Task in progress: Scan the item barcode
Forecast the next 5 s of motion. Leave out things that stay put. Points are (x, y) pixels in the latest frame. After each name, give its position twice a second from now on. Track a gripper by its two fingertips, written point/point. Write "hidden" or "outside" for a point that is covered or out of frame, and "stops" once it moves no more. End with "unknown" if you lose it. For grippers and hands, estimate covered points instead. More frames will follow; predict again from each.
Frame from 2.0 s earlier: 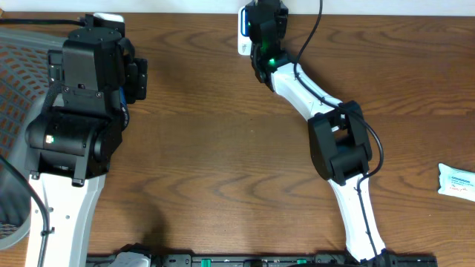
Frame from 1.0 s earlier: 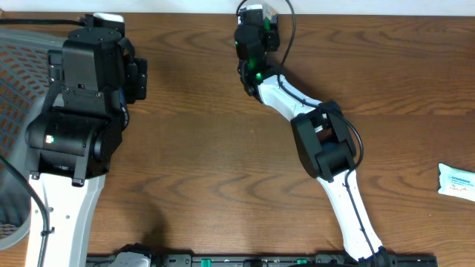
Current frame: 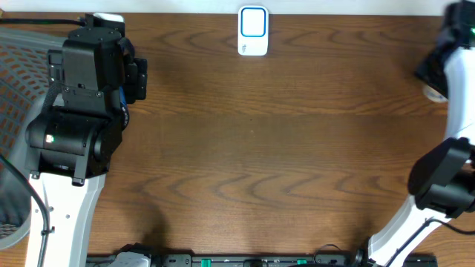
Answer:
white bottle with green cap: (439, 87) (460, 127) (464, 137) (464, 137) (464, 137) (464, 137) hidden (464, 137) stops
robot's right gripper: (434, 78)/(455, 93) (456, 125)/(473, 140) (468, 112)/outside (460, 42)/outside (358, 74)/(400, 82) (359, 89)/(404, 93) (387, 104)/(448, 90) (395, 181)/(468, 155) (355, 162)/(412, 143) (340, 155)/(390, 139) (330, 153)/(374, 139)

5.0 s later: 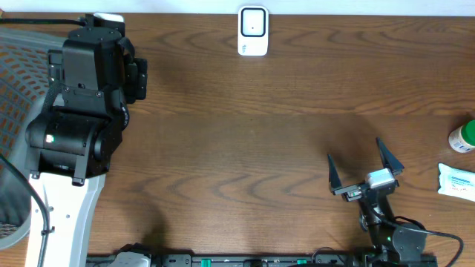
robot's left gripper: (68, 58)/(125, 63) (68, 58)/(125, 63) (68, 58)/(125, 63) (68, 58)/(125, 63) (68, 58)/(125, 63) (1, 102)/(76, 93) outside/(40, 136) (28, 160)/(92, 146) (97, 141)/(143, 135) (103, 149)/(145, 143) (114, 155)/(154, 150)
robot's right gripper: (330, 153)/(374, 139) (328, 156)/(368, 146) stops

